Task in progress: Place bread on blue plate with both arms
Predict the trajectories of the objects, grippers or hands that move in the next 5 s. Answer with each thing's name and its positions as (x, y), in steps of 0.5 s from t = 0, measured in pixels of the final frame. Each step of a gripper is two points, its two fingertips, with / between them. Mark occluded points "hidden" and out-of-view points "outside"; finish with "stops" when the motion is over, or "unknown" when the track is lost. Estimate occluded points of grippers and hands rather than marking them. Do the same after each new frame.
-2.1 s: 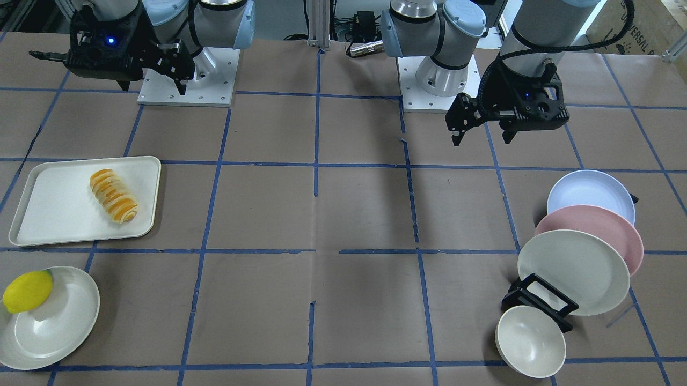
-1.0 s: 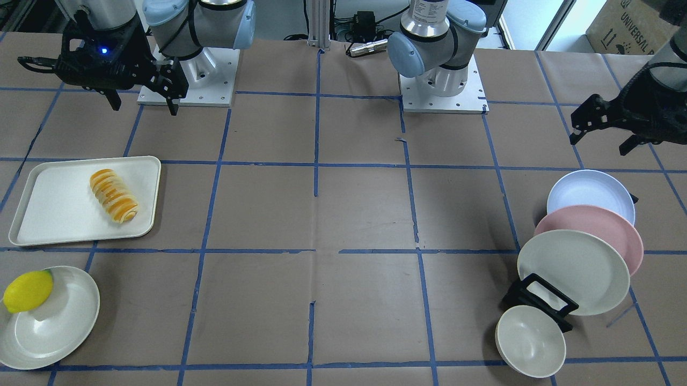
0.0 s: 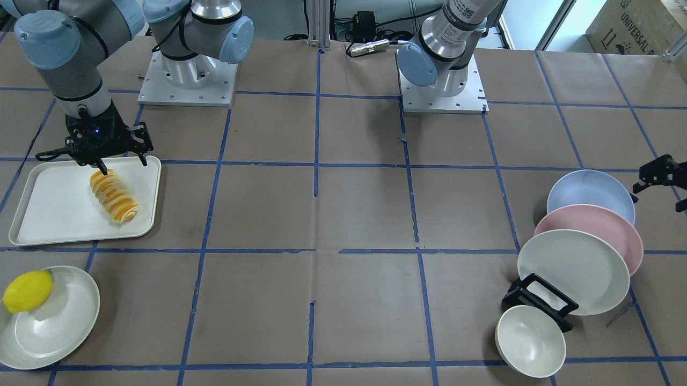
striped golden bread roll: (113, 195) (113, 195) (113, 195) (113, 195) (112, 195) (103, 189) (93, 182) (102, 164) (132, 134) (149, 128) (163, 130)
light blue plate: (590, 200) (590, 200) (590, 200) (590, 200) (591, 200) (600, 183) (608, 166) (569, 152) (481, 142) (409, 161) (341, 188)
robot's left gripper: (675, 206)/(635, 189) (663, 241)/(630, 223) (642, 242)/(613, 225) (633, 243)/(606, 227) (623, 240)/(614, 234) (638, 226)/(636, 225) (656, 180)/(653, 179) (622, 152)/(619, 150) (535, 157)/(533, 156) (441, 193)/(438, 192) (380, 204)/(377, 203)
robot's right gripper: (144, 165)/(107, 173) (141, 185)/(106, 194) (132, 195)/(97, 204) (129, 201)/(94, 209) (128, 201)/(96, 209) (118, 204)/(111, 205) (95, 188)/(86, 189) (102, 168)/(96, 168) (138, 143)/(131, 142) (159, 138)/(153, 138) (170, 142)/(163, 141)

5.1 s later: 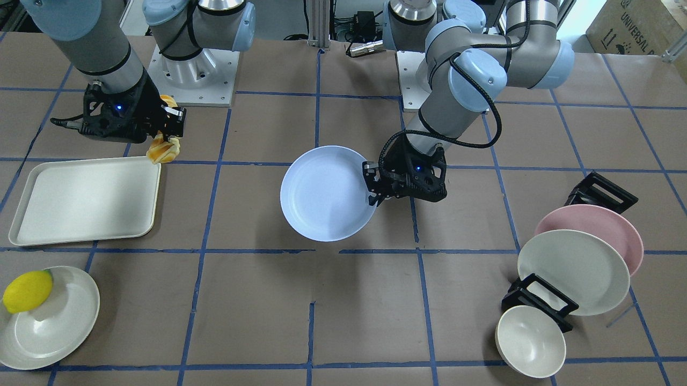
striped golden bread roll: (165, 130) (171, 133) (176, 135) (224, 150) (286, 169) (302, 181) (319, 194) (332, 205) (336, 209) (339, 213) (342, 217)
light blue plate: (328, 193) (329, 205) (329, 218) stops
robot's left gripper: (374, 203)/(372, 203) (374, 205)/(367, 204) (432, 205)/(398, 198) (539, 167)/(489, 157) (548, 136)/(497, 130) (525, 131)/(478, 135) stops
robot's right gripper: (170, 142)/(164, 142) (168, 147)/(162, 146) (171, 147)/(165, 146) (231, 150)/(225, 150) (289, 176)/(283, 177) (321, 200)/(315, 201) (346, 213)/(340, 214) (340, 211)/(334, 212) (340, 213)/(335, 214) (345, 211)/(331, 215) (354, 207)/(319, 216)

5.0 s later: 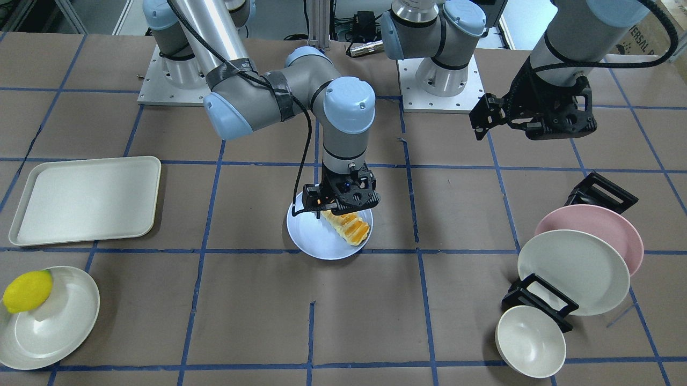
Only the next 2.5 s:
robot's left gripper: (526, 133)/(479, 136) (527, 134)/(480, 136) (525, 133)/(478, 134) (513, 127)/(467, 127) stops
robot's right gripper: (354, 208)/(320, 216) (321, 201)/(276, 208) (211, 202)/(151, 205) (157, 149)/(93, 149) (179, 122)/(124, 119) (173, 122)/(117, 114)

